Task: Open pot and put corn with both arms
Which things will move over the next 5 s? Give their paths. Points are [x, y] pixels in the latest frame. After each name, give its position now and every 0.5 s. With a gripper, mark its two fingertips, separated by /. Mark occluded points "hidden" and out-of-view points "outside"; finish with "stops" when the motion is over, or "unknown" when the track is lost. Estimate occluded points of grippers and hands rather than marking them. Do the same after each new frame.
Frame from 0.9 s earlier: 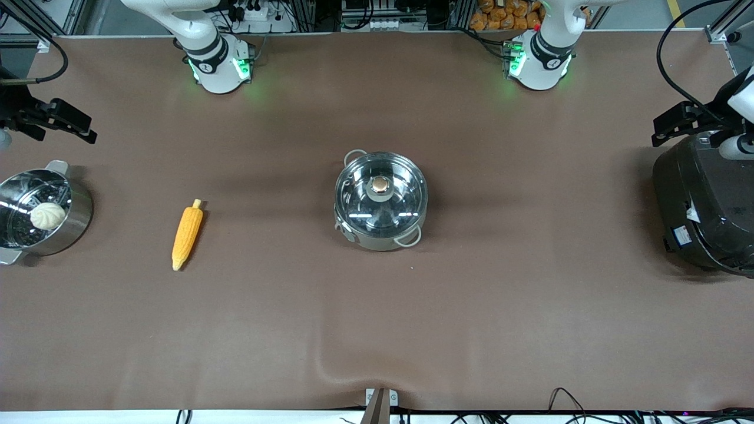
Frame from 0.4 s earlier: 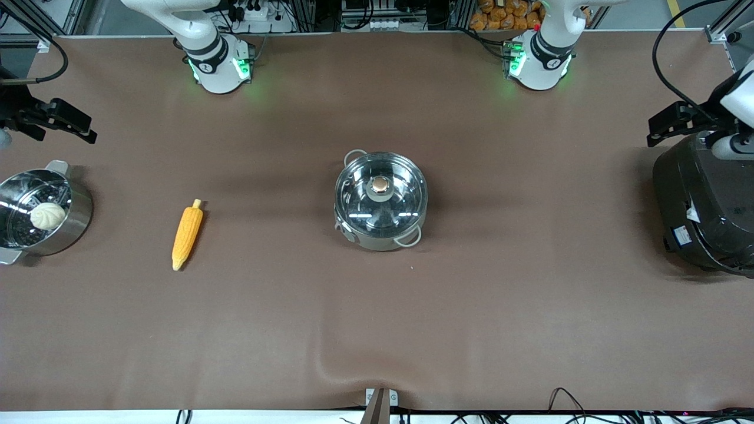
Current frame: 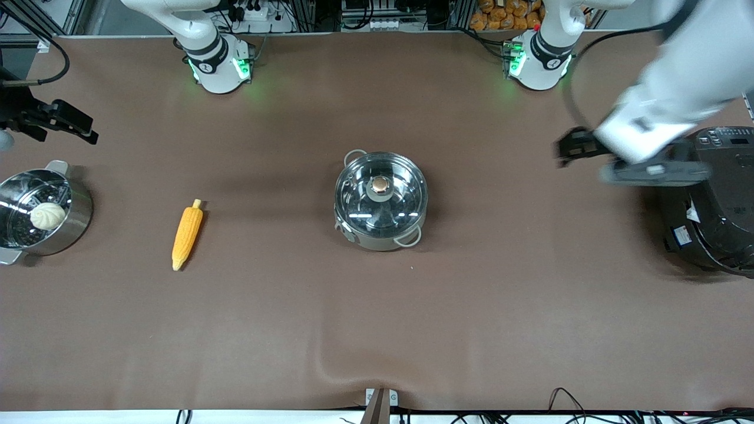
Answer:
yellow corn cob: [186, 234] [186, 234] [186, 234] [186, 234] [187, 235] [187, 235] [195, 233] [236, 221] [276, 209] [313, 203] [347, 200]
glass pot lid with knob: [381, 193] [381, 193] [381, 193] [381, 193] [381, 193] [381, 193] [393, 195] [458, 206] [523, 217] [546, 222] [548, 225]
robot's left gripper: [564, 163]/[613, 165] [408, 189]/[447, 178] [367, 187]/[401, 173] [366, 190]/[396, 177] [367, 191]/[392, 179] [369, 190]/[389, 181] [371, 190]/[388, 182] [400, 178]/[419, 169] [515, 203]/[537, 196] [564, 232]/[583, 229] [551, 228]/[568, 225]
robot's right gripper: [47, 137]/[94, 140] [85, 186]/[127, 188] [136, 219]/[171, 221] [154, 226]/[185, 228] [167, 235]/[197, 237] [178, 235]/[198, 236] [182, 235]/[196, 236] [199, 232]/[212, 234] [260, 213]/[273, 217] [334, 185]/[347, 190] [361, 191]/[373, 196]

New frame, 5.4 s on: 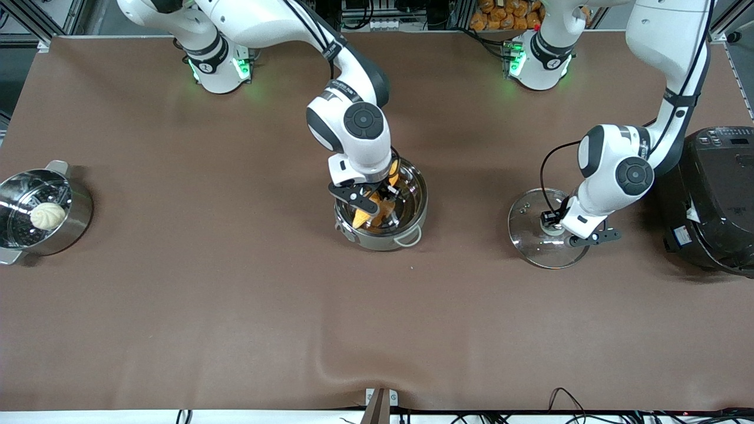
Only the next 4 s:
robot's left gripper: [547, 224]/[563, 221] [547, 231]/[577, 226] [572, 220]/[609, 214] [608, 182]/[651, 178] [635, 159]/[684, 155] [638, 167]/[687, 163] [638, 165]/[688, 162] stops
robot's right gripper: [371, 193]/[382, 199] [363, 191]/[388, 205] [317, 202]/[348, 221] [165, 184]/[206, 195] [68, 161]/[114, 163] [32, 155]/[80, 153] [42, 134]/[89, 132] [47, 120]/[95, 118] [53, 121]/[100, 119]

